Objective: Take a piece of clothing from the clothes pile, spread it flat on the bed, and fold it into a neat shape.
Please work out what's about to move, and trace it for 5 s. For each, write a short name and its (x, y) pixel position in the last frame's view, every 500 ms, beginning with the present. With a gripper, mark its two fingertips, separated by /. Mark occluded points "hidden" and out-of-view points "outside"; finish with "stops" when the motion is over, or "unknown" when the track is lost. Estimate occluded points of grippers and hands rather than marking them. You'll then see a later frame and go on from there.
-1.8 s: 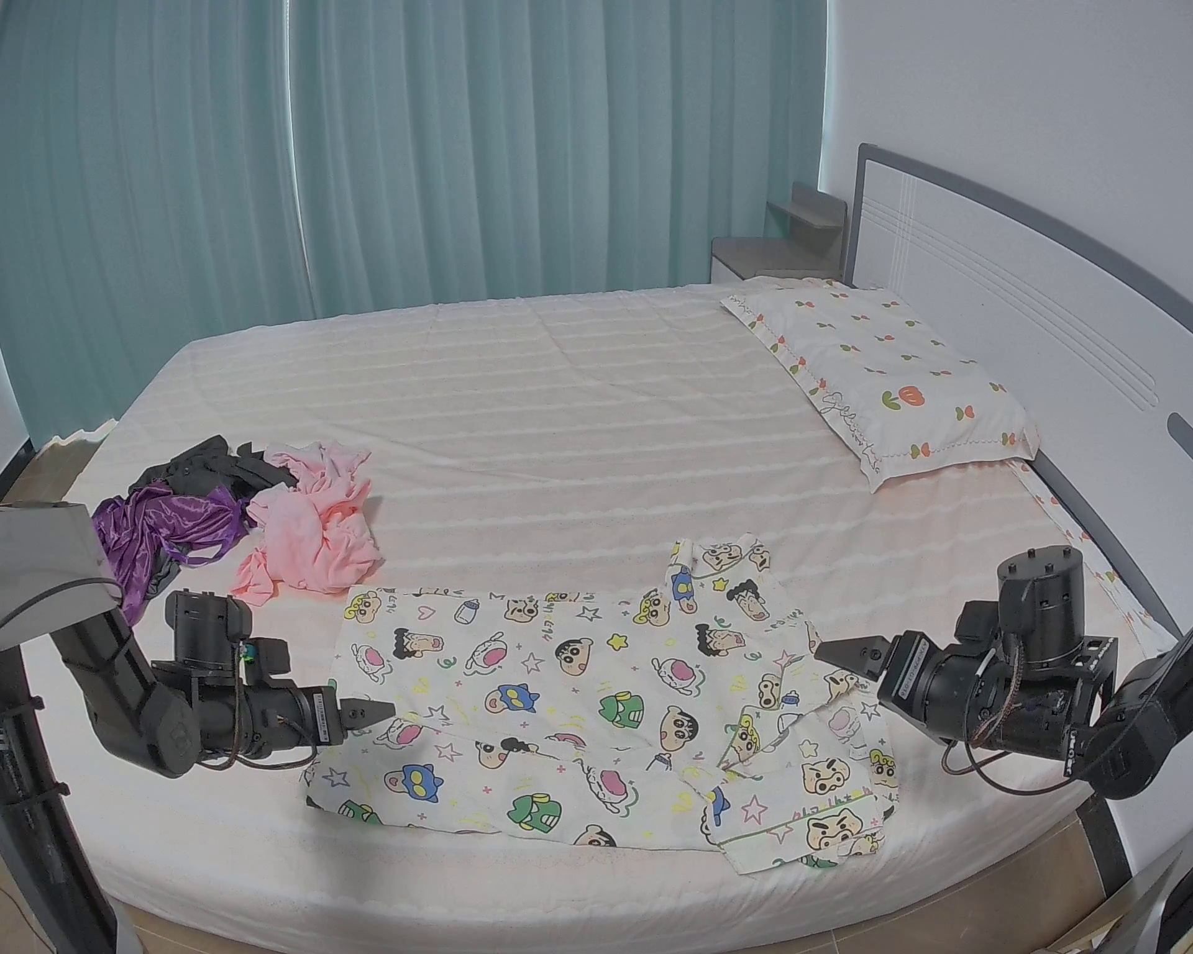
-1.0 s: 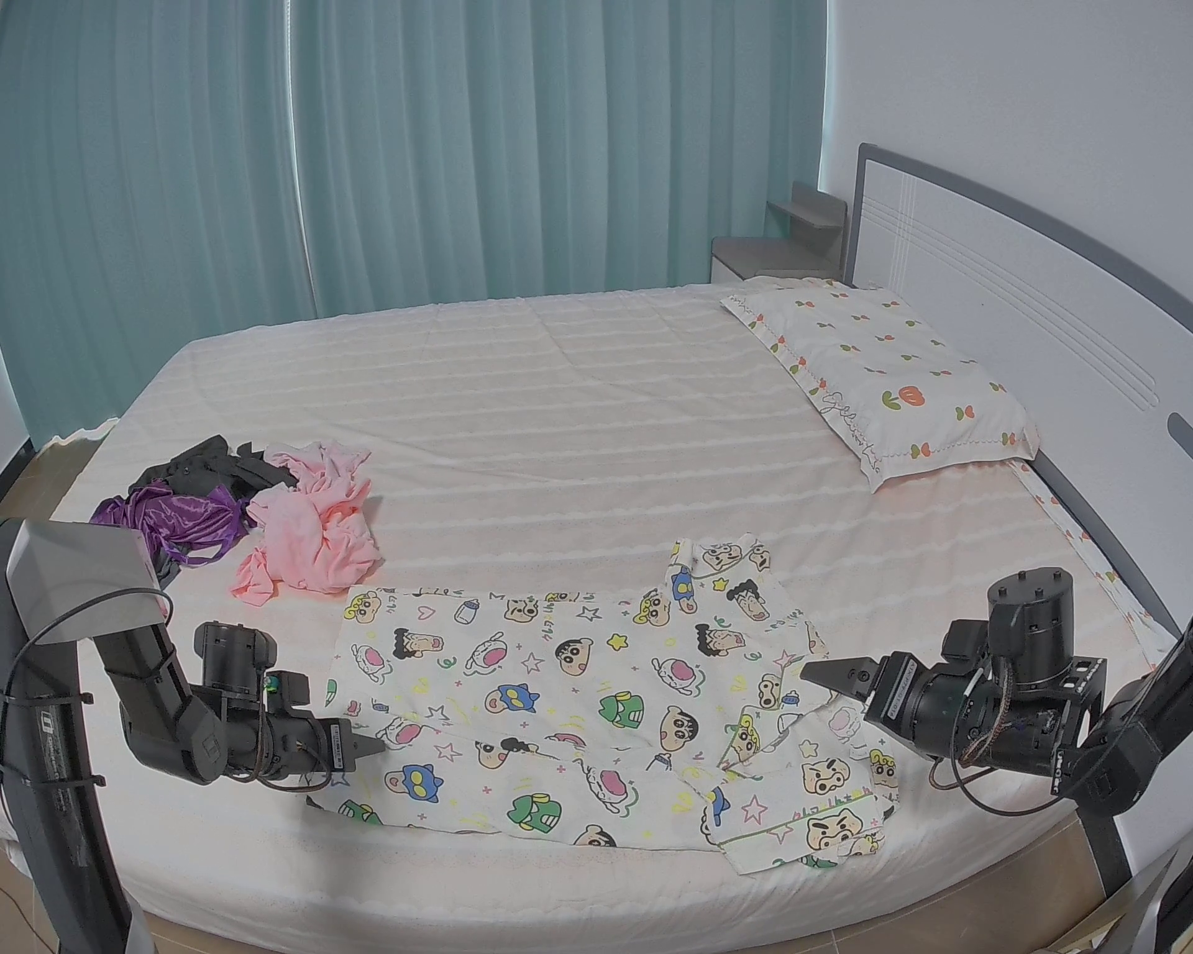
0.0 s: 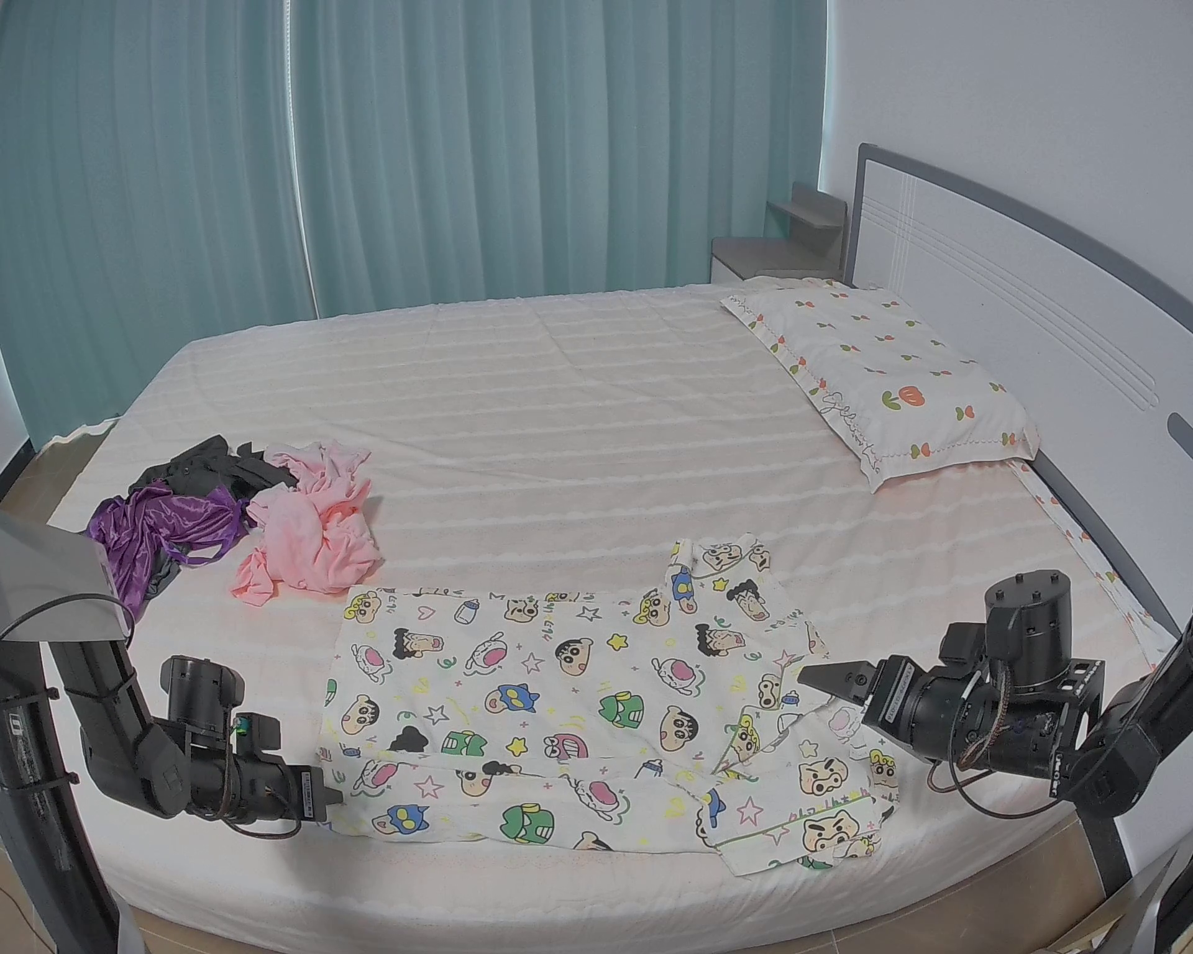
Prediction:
robot's left gripper: (335, 798)/(338, 798) (331, 807)/(334, 808) (303, 807)/(368, 805) (300, 762)/(354, 740) (304, 770)/(361, 756) (314, 773)/(374, 764) (333, 767)/(357, 765) (342, 761)/(345, 761) (328, 734)/(331, 733) (336, 732)/(339, 731) (346, 731)/(350, 730)
robot's right gripper: (804, 674)/(866, 716) (801, 684)/(864, 724) (819, 712)/(882, 726) (843, 765)/(892, 755) (816, 775)/(861, 765) (829, 776)/(838, 774) (831, 776)/(832, 775) (832, 755)/(834, 754) (836, 725)/(837, 725) (837, 694)/(839, 694) (837, 706)/(839, 706)

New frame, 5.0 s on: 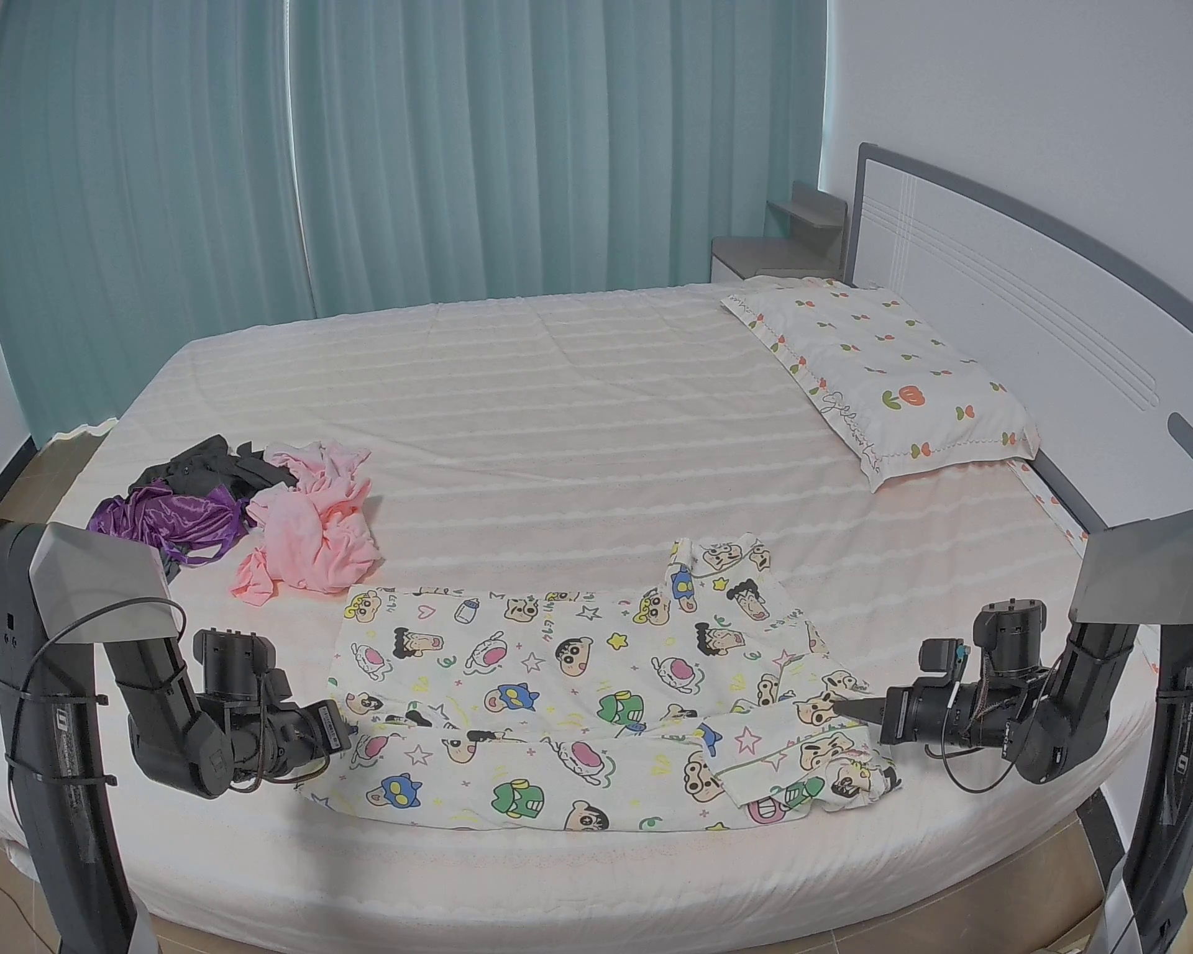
white cartoon-print pajama shirt: (602, 706) (602, 708) (602, 708) (602, 712) (600, 749) (606, 753) (628, 757) stops
robot's left gripper: (346, 731)/(350, 730) (340, 730)/(364, 721) (301, 727)/(359, 698) (284, 720)/(338, 681) (291, 740)/(346, 703) (289, 746)/(344, 709) (299, 679)/(351, 640) (335, 634)/(392, 605) (351, 646)/(408, 619) (374, 630)/(395, 618) (373, 630)/(375, 629)
robot's right gripper: (837, 706)/(839, 706) (823, 721)/(849, 720) (838, 693)/(885, 693) (863, 669)/(911, 675) (864, 667)/(912, 673) (858, 669)/(906, 674) (851, 666)/(898, 673) (850, 673)/(901, 682) (847, 688)/(899, 696) (850, 674)/(901, 683) (839, 629)/(891, 643)

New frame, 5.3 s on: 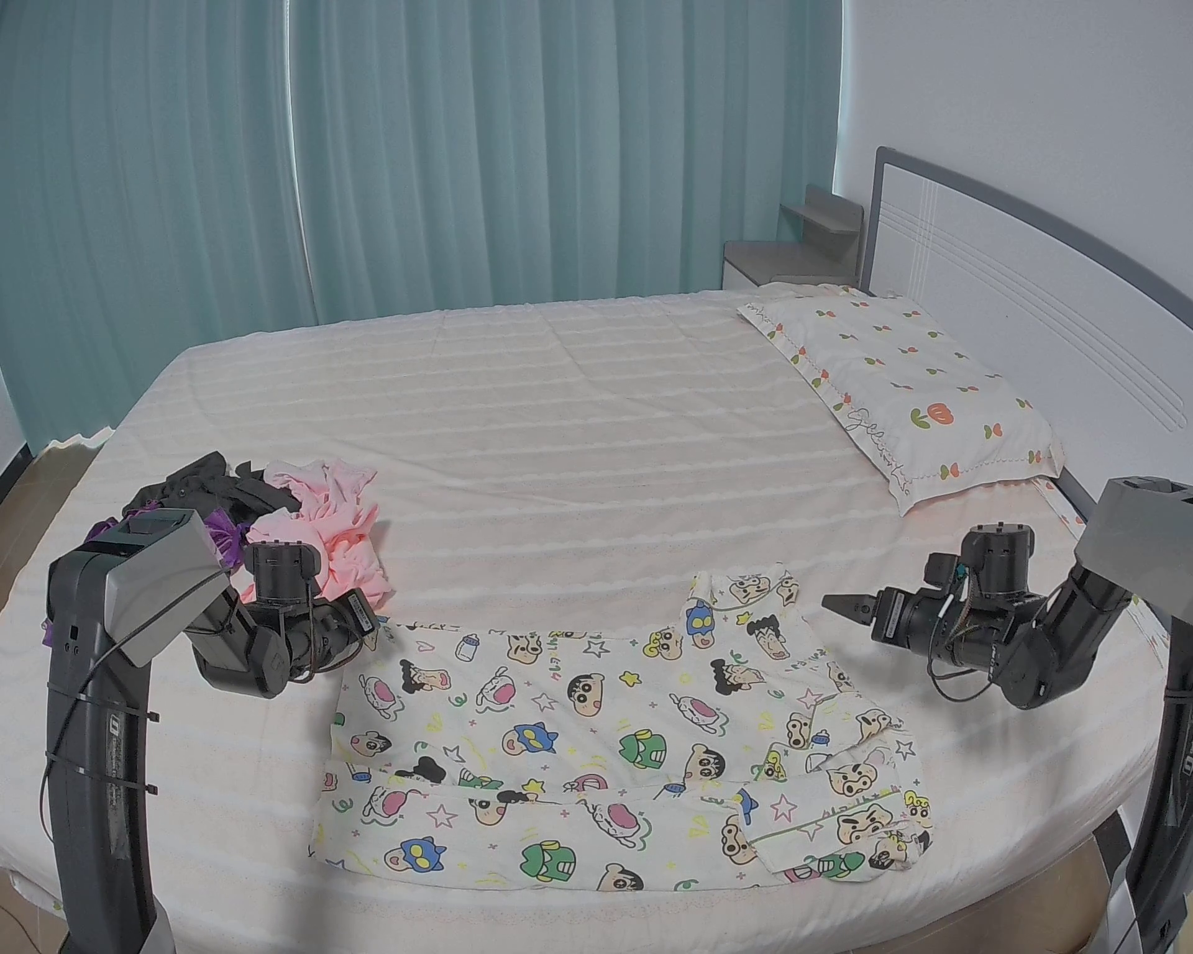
robot's left gripper: (361, 615)/(363, 614) (360, 609)/(362, 607) (365, 616)/(368, 614) (370, 616)/(372, 614) (366, 589)/(369, 588) (359, 572)/(361, 571) (356, 576)/(359, 574) (349, 596)/(352, 595) (337, 631)/(340, 630) (338, 702)/(340, 701) (345, 757)/(348, 756)
robot's right gripper: (823, 593)/(877, 610) (785, 583)/(841, 601) (738, 601)/(786, 612) (772, 599)/(775, 600) (788, 569)/(790, 570) (793, 548)/(795, 549) (798, 549)/(801, 550) (812, 578)/(815, 579) (829, 623)/(832, 624) (832, 715)/(834, 715) (838, 745)/(841, 745)

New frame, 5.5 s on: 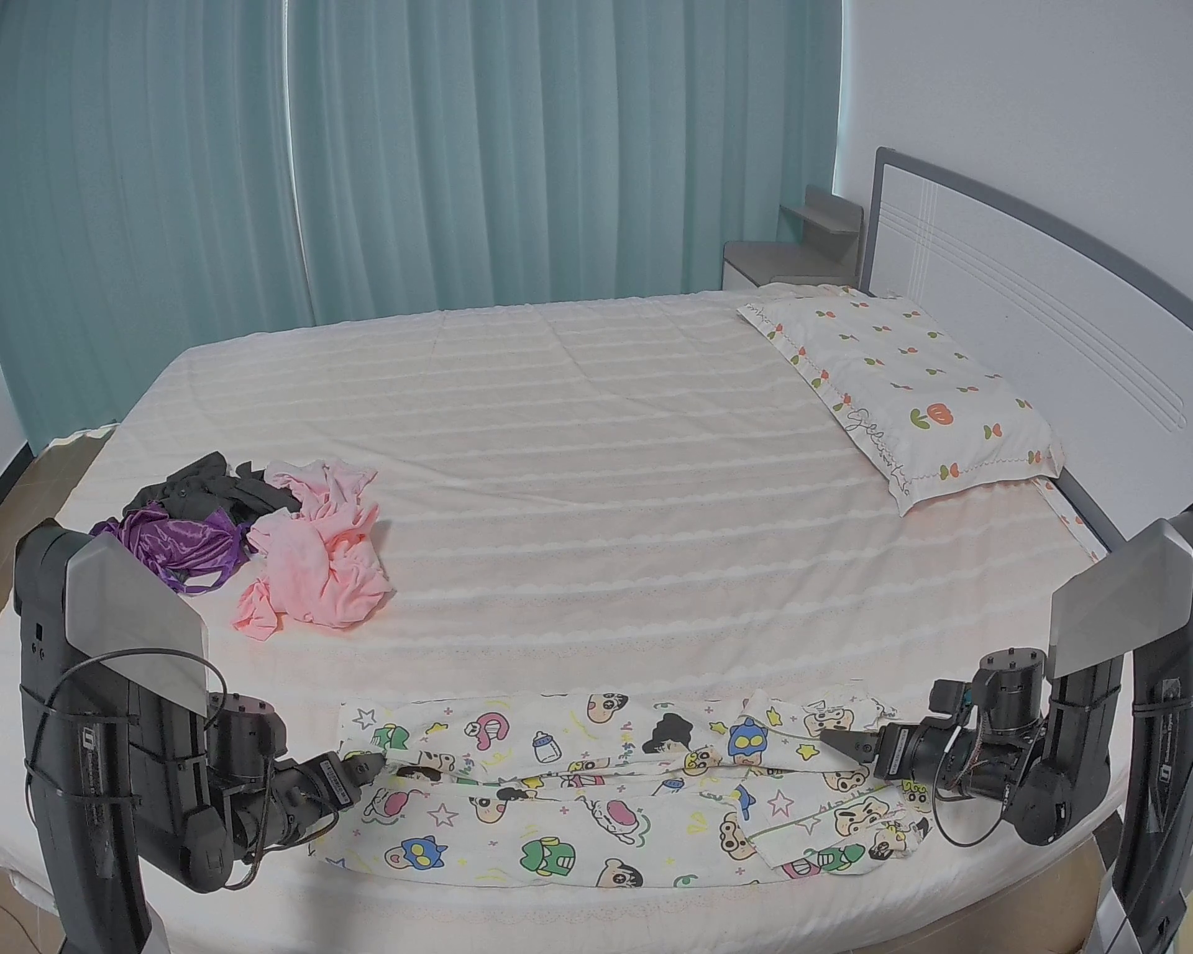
robot's left gripper: (314, 788)/(377, 756) (278, 780)/(297, 711) (253, 750)/(256, 671) stops
robot's right gripper: (831, 726)/(888, 730) (855, 691)/(912, 702) (816, 703)/(878, 712) (857, 703)/(859, 703) (843, 684)/(846, 684) (849, 674)/(852, 674) (838, 642)/(899, 648) (739, 665)/(811, 662) (710, 691)/(751, 687) (729, 697)/(732, 697) (723, 704)/(769, 699)

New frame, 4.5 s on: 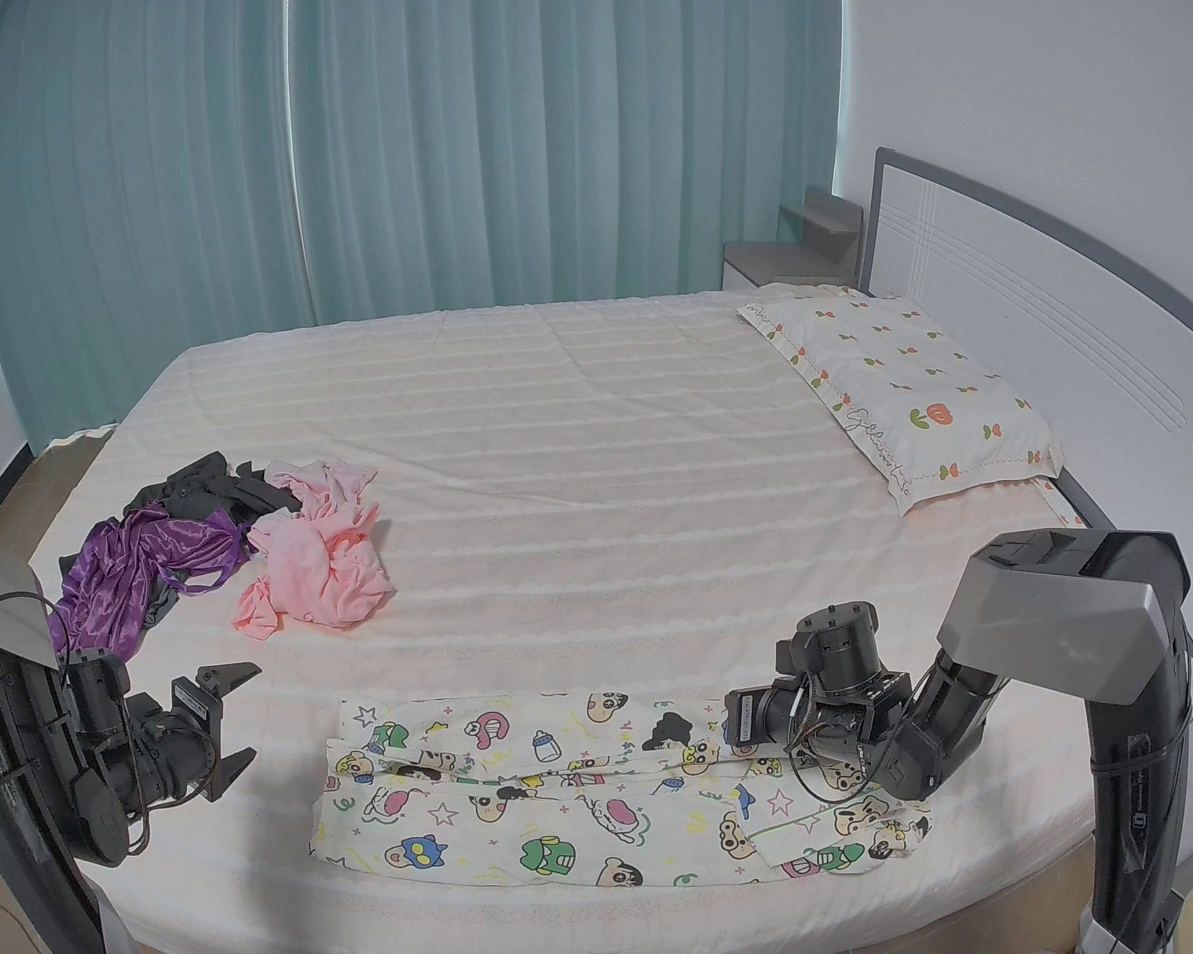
robot's left gripper: (252, 749)/(256, 671) (257, 748)/(263, 670) (337, 766)/(382, 720) (335, 758)/(391, 734) (341, 800)/(384, 750) (336, 799)/(381, 730) (318, 784)/(376, 724) (329, 792)/(393, 737) (354, 769)/(357, 766) (350, 766)/(353, 763) (320, 790)/(382, 738)
robot's right gripper: (729, 697)/(732, 697) (723, 704)/(769, 699) (774, 695)/(845, 699) (779, 726)/(849, 728) (774, 741)/(845, 741) (772, 748)/(843, 747) (770, 751)/(842, 750) stops

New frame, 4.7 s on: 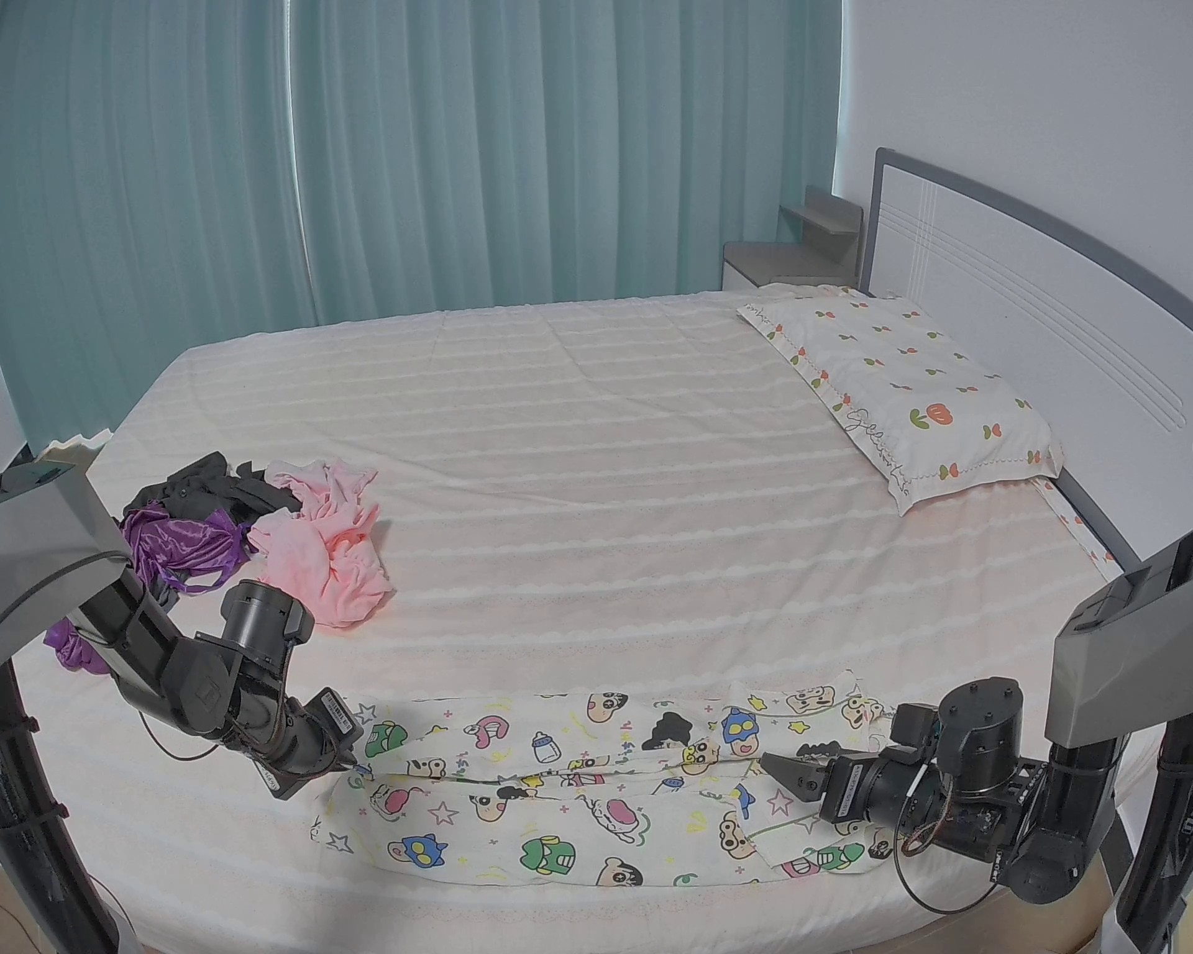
robot's left gripper: (349, 766)/(354, 762) (321, 792)/(391, 737) (340, 806)/(407, 747) (344, 798)/(401, 743) (358, 763)/(361, 759) (366, 702)/(370, 699) (376, 644)/(380, 641) (371, 664)/(376, 661) (349, 734)/(353, 732) (353, 778)/(358, 776) (322, 798)/(389, 764)

